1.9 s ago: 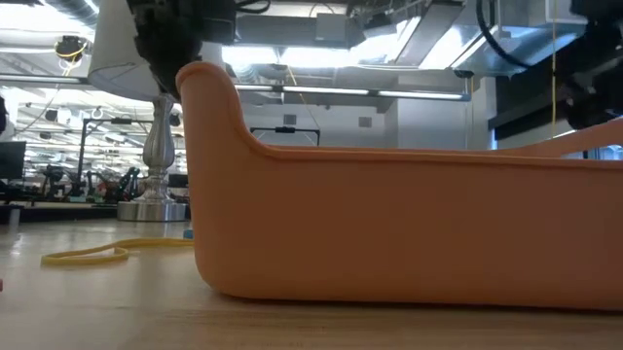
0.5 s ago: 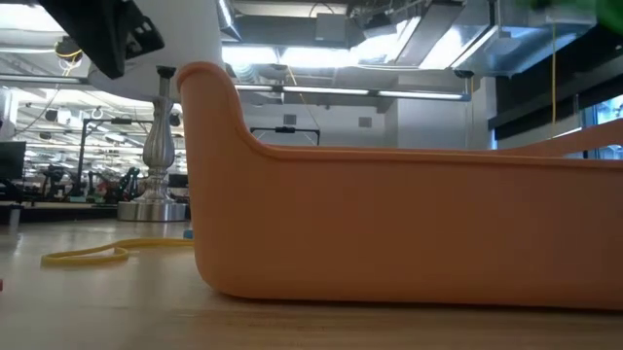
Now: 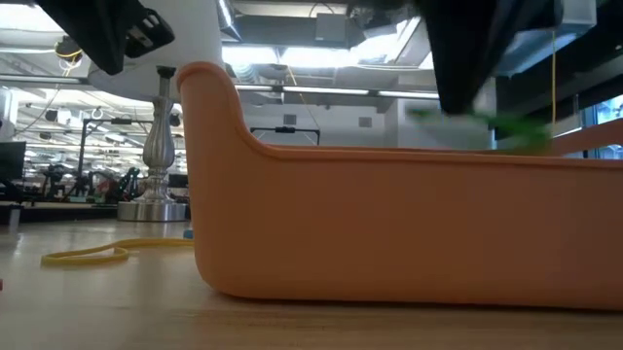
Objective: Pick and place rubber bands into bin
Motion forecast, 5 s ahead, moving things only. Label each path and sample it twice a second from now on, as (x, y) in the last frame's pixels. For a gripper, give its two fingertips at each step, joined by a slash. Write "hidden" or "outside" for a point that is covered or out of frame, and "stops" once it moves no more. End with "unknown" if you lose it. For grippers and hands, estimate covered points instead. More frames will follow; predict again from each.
blue rubber band: (197, 234) (197, 234) (197, 234) (197, 234) (197, 234) (197, 234) hidden (336, 8) hidden hidden hidden
robot's left gripper: (114, 73)/(114, 73) (126, 78)/(118, 73) (153, 87)/(130, 72) (170, 96)/(164, 82) (203, 172)/(211, 168) (209, 240)/(219, 244) (227, 157)/(227, 157) (362, 10)/(362, 10) (337, 119)/(338, 118) (336, 96)/(355, 75) (316, 1)/outside
robot's right gripper: (462, 109)/(462, 109) (487, 178)/(497, 177) (449, 126)/(474, 141) (508, 48)/(505, 60) outside outside outside outside outside outside outside

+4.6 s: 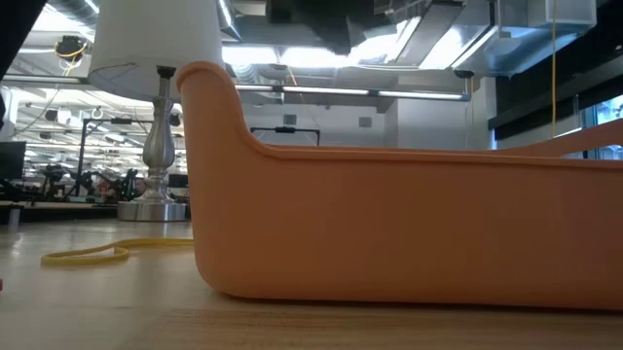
robot's left gripper: (343, 60)/(362, 34) (307, 2)/(307, 1) outside (164, 54)/(164, 54) (126, 73)/(125, 73) (152, 56)/(151, 56) (172, 62)/(172, 62) (174, 65)/(174, 64) (174, 65)/(174, 65) (165, 74)/(163, 65) (199, 127)/(199, 120)
robot's right gripper: outside outside outside outside outside outside outside (388, 11)/(388, 11) (407, 105)/(410, 117) (505, 26)/(492, 65) outside

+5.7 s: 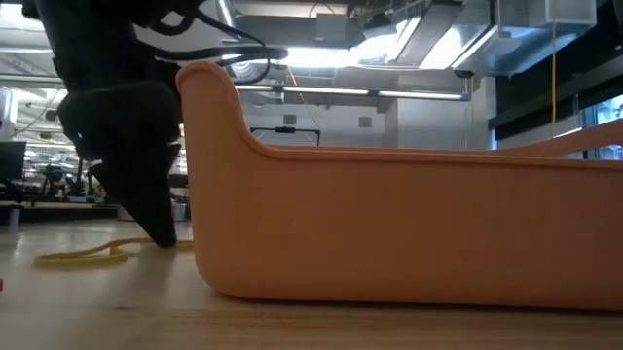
yellow rubber band: (119, 251) (173, 49) (391, 74) hidden hidden hidden hidden hidden hidden hidden hidden
robot's left gripper: (156, 263)/(156, 263) (204, 27)/(204, 27) (385, 3)/(385, 3) (382, 111)/(385, 108) (375, 96)/(391, 71) (376, 73)/(392, 48) (372, 64)/(390, 37) (373, 67)/(391, 41) (361, 73)/(375, 51) (300, 73)/(299, 62) (283, 28)/(275, 16)
robot's right gripper: outside outside outside outside outside (518, 125)/(518, 125) (500, 91)/(500, 91) (501, 77)/(501, 77) stops

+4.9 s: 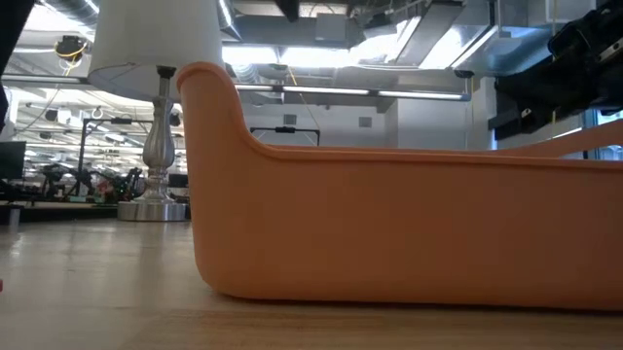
teal rubber band: hidden hidden hidden hidden hidden hidden hidden (244, 45) (491, 89) (403, 134) (350, 160)
robot's left gripper: (295, 20)/(288, 7) (208, 80)/(201, 69) (59, 133)/(36, 121) outside outside outside outside outside (412, 10)/(412, 10) (393, 132)/(399, 126) (387, 149)/(427, 123)

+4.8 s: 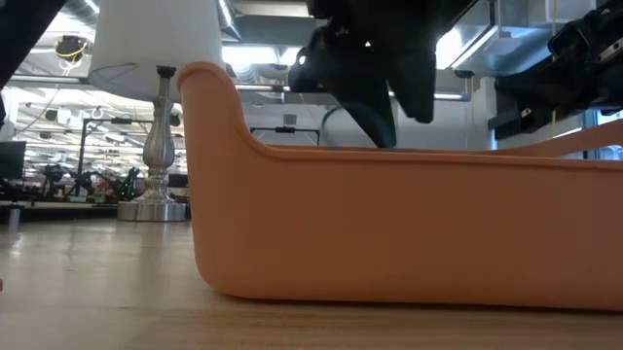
robot's left gripper: (389, 142)/(418, 121) (391, 100)/(420, 74) outside (95, 84)/(38, 79) outside outside outside outside (33, 12)/outside outside outside

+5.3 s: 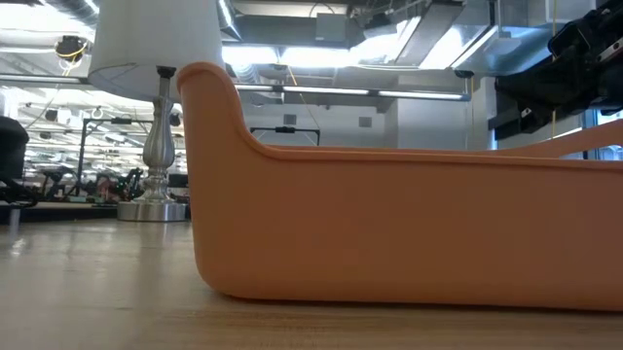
orange plastic bin: (443, 214) (443, 214) (443, 214) (443, 214) (443, 214) (380, 210) stops
robot's left gripper: outside outside outside outside (399, 14)/(399, 14) (409, 189)/(422, 178) (452, 107)/(491, 69) (357, 40)/(359, 35) (223, 93)/(223, 93) (172, 89)/(172, 88) (162, 82)/(162, 82)

